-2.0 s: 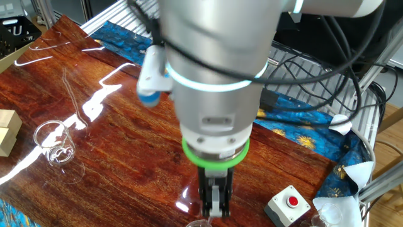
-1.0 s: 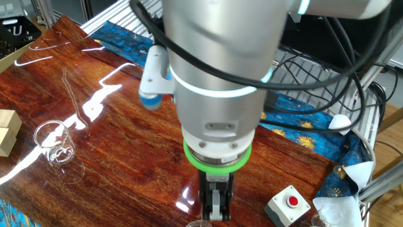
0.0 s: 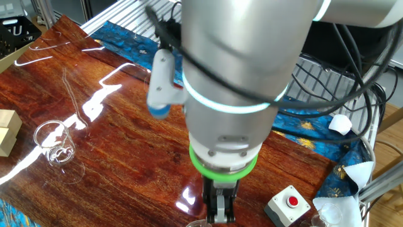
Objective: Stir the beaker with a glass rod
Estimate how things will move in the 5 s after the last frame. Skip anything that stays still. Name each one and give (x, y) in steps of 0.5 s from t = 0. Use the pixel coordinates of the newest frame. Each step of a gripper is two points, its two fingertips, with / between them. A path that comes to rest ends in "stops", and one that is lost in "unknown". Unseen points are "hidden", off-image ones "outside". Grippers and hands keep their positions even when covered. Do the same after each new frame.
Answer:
black two-finger gripper: (219, 214)/(219, 218) (215, 222)/(215, 226) (214, 210)/(214, 214) (218, 214)/(219, 221) (219, 210)/(221, 223) (213, 221)/(213, 224) (213, 214)/(213, 218) (218, 215)/(218, 221) (217, 215)/(219, 226) (219, 206)/(221, 219) (218, 218)/(219, 226)

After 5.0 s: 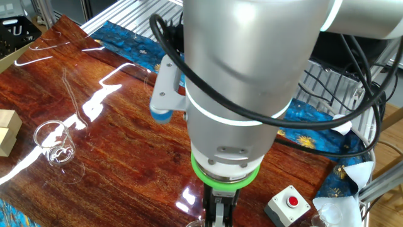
clear glass rod: (213, 204) (213, 201) (213, 203) (214, 202) (215, 201) (215, 200) (214, 199) (212, 197) (211, 195) stops
black two-finger gripper: (218, 218)/(219, 226) (218, 213)/(219, 223) (219, 215)/(220, 226) (220, 215)/(220, 224) (219, 213)/(220, 224) (220, 210)/(221, 226) (220, 208)/(223, 226) (220, 205)/(224, 226) (221, 201)/(226, 226) (218, 195)/(226, 220) (206, 186)/(219, 204)

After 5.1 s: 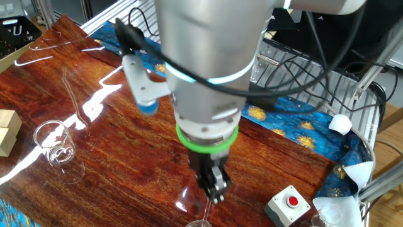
black two-finger gripper: (204, 184)/(218, 201) (188, 176)/(205, 189) (174, 167)/(195, 183) (176, 175)/(186, 182) (179, 180)/(188, 183) (178, 175)/(184, 177) (178, 179)/(186, 182) (178, 172)/(184, 174) (172, 162)/(178, 164) (169, 161)/(174, 163) (166, 161)/(171, 163)

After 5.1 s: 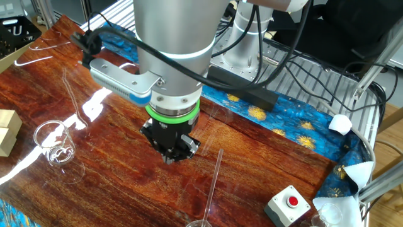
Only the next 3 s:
black two-finger gripper: (165, 161)/(170, 163) (165, 161)/(170, 162) (166, 160)/(171, 162) (163, 151)/(172, 155) (158, 135)/(178, 145) (158, 127)/(183, 139) (160, 120)/(188, 133)

